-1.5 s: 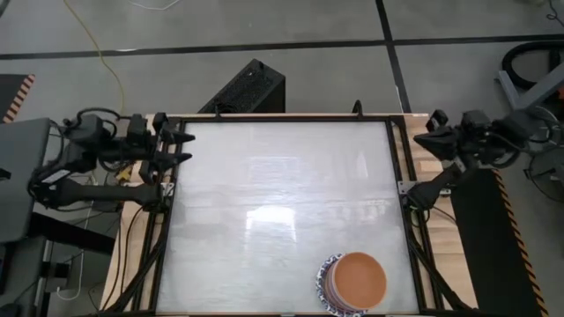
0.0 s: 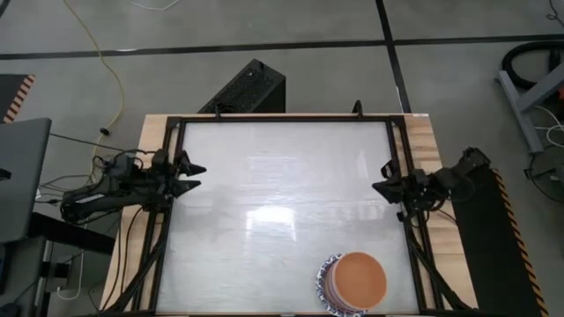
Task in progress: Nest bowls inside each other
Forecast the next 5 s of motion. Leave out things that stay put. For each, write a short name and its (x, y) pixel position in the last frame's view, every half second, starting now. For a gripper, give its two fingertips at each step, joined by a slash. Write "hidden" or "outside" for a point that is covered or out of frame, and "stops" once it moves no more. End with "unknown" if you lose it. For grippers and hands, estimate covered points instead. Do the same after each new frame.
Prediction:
robot's left gripper: (206, 171)/(200, 183) (220, 179)/(215, 189) (221, 177)/(218, 187) (223, 178)/(222, 187) stops
robot's right gripper: (371, 185)/(371, 184) (366, 185)/(366, 184) (362, 183)/(362, 182) (359, 187)/(359, 186) stops

